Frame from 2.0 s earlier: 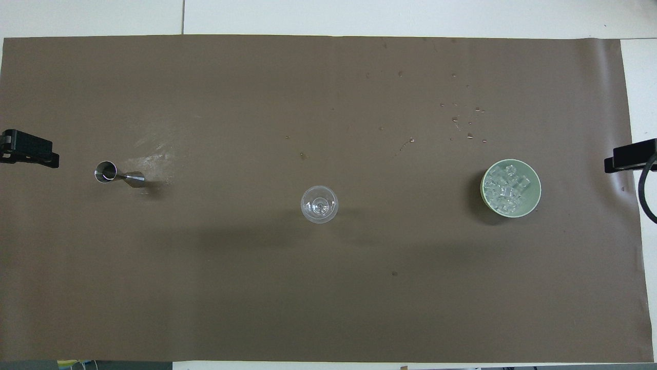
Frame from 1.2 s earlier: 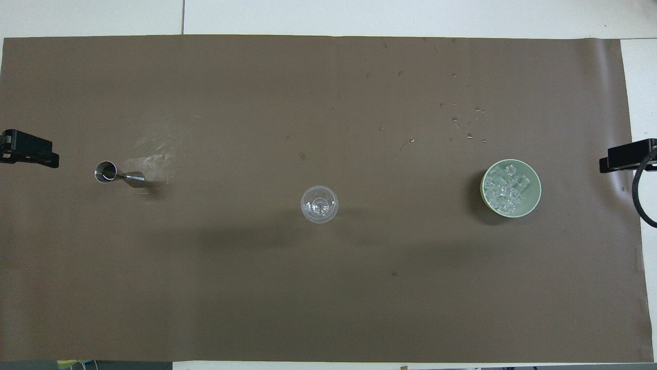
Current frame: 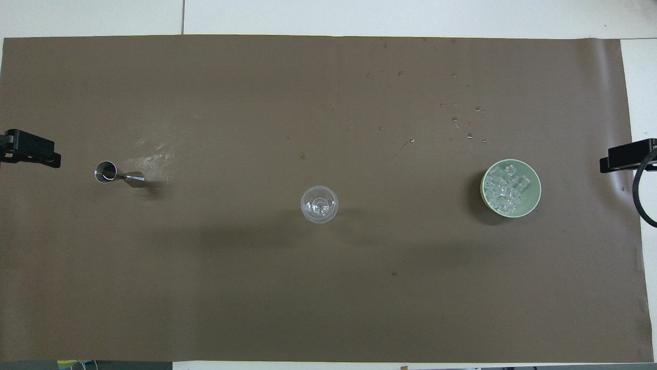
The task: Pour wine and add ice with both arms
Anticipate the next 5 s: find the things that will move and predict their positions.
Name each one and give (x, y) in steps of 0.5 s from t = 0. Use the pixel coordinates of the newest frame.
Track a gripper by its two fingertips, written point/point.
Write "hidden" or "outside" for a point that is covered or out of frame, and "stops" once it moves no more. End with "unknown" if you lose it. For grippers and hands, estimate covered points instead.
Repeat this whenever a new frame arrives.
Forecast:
robot's left gripper: (53, 161)/outside (69, 150)/(20, 158) (65, 143)/(23, 160) (65, 138)/(33, 168) (57, 133)/(43, 172) (65, 174)/(58, 213) (70, 161)/(79, 198) (77, 165)/(87, 198) (103, 170)/(112, 204) (115, 164)/(127, 197) (117, 160)/(130, 193)

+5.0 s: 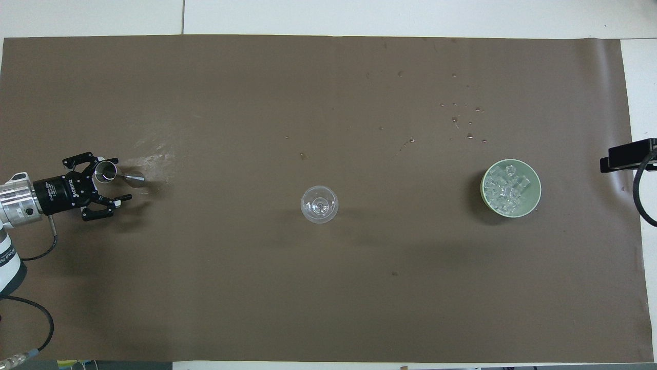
steel jigger: (119, 175) (119, 175) (119, 175) (119, 175) (119, 175) (119, 175) (115, 172) (117, 159) (150, 146) (222, 144) (269, 167)
robot's left gripper: (116, 161)/(129, 194) (120, 159)/(133, 192) (119, 160)/(132, 191) (117, 162)/(128, 189) (117, 162)/(127, 186) (120, 162)/(129, 185) (122, 167)/(125, 175) (117, 155)/(121, 164) (156, 141)/(160, 152) (224, 135)/(228, 146) (272, 164)/(274, 175)

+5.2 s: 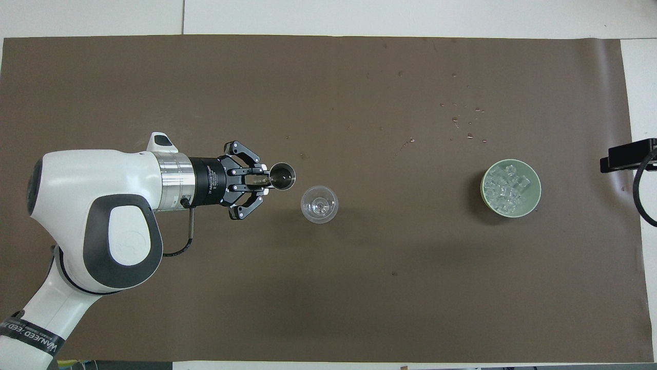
steel jigger: (280, 177) (294, 186) (294, 189) (293, 191) (296, 192) (300, 192) (305, 193) (303, 191) (269, 179) (202, 160) (144, 144)
robot's left gripper: (274, 171)/(275, 181) (283, 178)/(283, 189) (281, 177)/(280, 187) (280, 177)/(277, 187) (281, 177)/(277, 187) (283, 174)/(278, 184) (284, 171)/(278, 180) (290, 177)/(285, 187) (261, 167)/(259, 177) (199, 156)/(199, 166) (144, 142)/(147, 151)
robot's right gripper: outside/(606, 164) outside/(606, 164) outside/(606, 164) outside/(606, 164) outside/(606, 164) outside/(606, 164) outside/(606, 164) outside/(606, 164) outside/(606, 164) outside/(604, 166) (650, 174)/(594, 171)

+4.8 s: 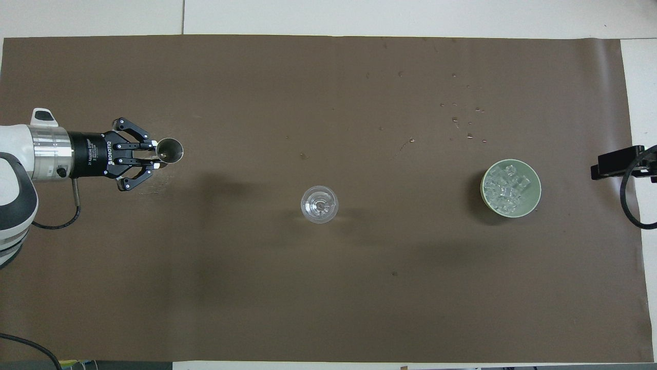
steel jigger: (167, 151) (121, 137) (114, 141) (112, 147) stops
robot's left gripper: (167, 148)/(169, 158) (126, 134)/(130, 142) (117, 136)/(123, 142) (114, 143)/(121, 148) (102, 144)/(125, 167) (92, 164)/(104, 199) (41, 143)/(36, 185) (68, 114)/(40, 153) (80, 134)/(34, 156) (75, 145)/(24, 158) (69, 161)/(14, 173)
robot's right gripper: (653, 174)/(596, 172) (631, 175)/(579, 172) (578, 186)/(533, 185) (535, 182)/(506, 183) (524, 185)/(497, 187) (520, 191)/(495, 192) (525, 194)/(500, 196) (524, 192)/(501, 194) stops

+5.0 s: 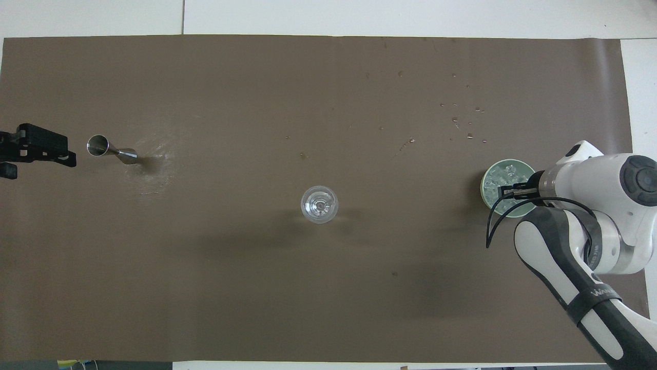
clear ice cube: (502, 194) (502, 194) (502, 194) (502, 194) (502, 194) (503, 193) (497, 170) hidden hidden hidden hidden
robot's left gripper: (69, 160)/(14, 172) (71, 167)/(16, 179) (63, 168)/(5, 176) (64, 168)/(6, 176) (65, 168)/(7, 175) (68, 162)/(12, 164) (71, 162)/(15, 162) (76, 159)/(20, 159) (79, 153)/(23, 152) stops
robot's right gripper: (520, 190)/(501, 191) (518, 192)/(499, 193) (517, 192)/(499, 194) (517, 192)/(499, 194) (514, 193)/(502, 194) (512, 193)/(504, 194) (516, 173)/(506, 173) (441, 151)/(429, 150) (339, 170)/(328, 168) (322, 184)/(310, 182) (320, 199)/(309, 197)

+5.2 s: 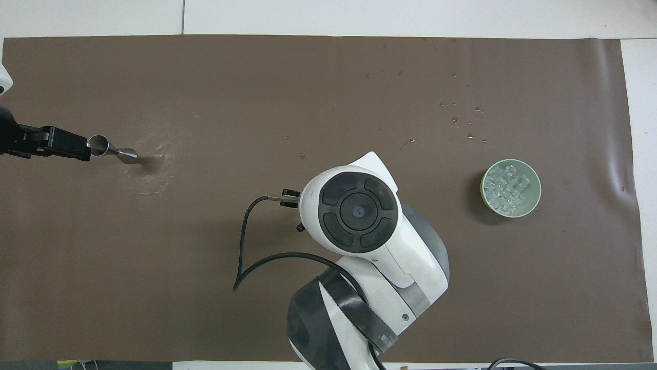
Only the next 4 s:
robot's left gripper: (84, 154)/(28, 152) (87, 154)/(31, 151) (92, 153)/(36, 152) (96, 154)/(40, 155) stops
robot's right gripper: (322, 203)/(312, 201) (328, 204)/(308, 200) (344, 188)/(307, 179) (430, 156)/(381, 146) (583, 161)/(530, 147) (654, 173)/(599, 160) (652, 170)/(596, 161) (655, 173)/(600, 164) outside/(611, 170)

